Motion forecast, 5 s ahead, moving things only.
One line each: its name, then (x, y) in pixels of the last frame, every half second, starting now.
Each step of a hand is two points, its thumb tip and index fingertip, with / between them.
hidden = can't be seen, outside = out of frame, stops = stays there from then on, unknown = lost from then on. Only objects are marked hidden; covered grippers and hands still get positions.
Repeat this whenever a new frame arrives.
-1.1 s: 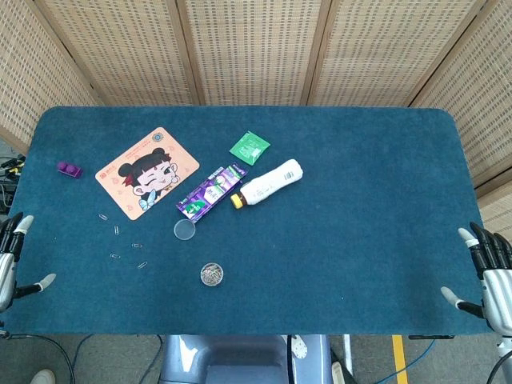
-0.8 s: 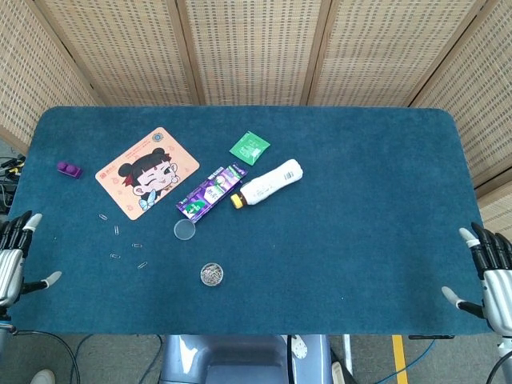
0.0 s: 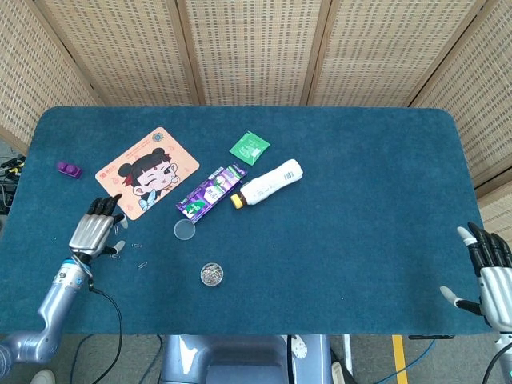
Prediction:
silver paper clip: (137, 246) (137, 246) (137, 246) (137, 246) (137, 246) (137, 246) (137, 247) (141, 246) (179, 264) (202, 272) (208, 277)
left robot hand: (124, 242)/(126, 227) (134, 246)/(138, 237) (135, 248)/(139, 240) (136, 248)/(139, 242) (137, 248)/(139, 243) (137, 249)/(138, 246) (137, 248)/(138, 247) (141, 247)/(141, 245) (178, 265)/(180, 262) (202, 273)/(203, 270) (207, 278)/(209, 275)

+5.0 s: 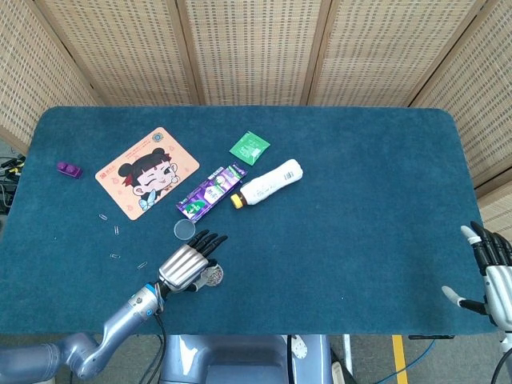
silver paper clip: (115, 256) (115, 256) hidden hidden (115, 256) (115, 256) (115, 256) (121, 252) (152, 250) (186, 258) hidden
left robot hand: (207, 278)/(209, 275) (196, 278)/(211, 256) (154, 269)/(157, 259) (131, 266)/(133, 257) (113, 260)/(114, 253) (113, 257)/(116, 253) (116, 257)/(117, 255) (121, 253)/(122, 251) (152, 251)/(153, 249) (190, 263)/(196, 256) (202, 275)/(217, 255)

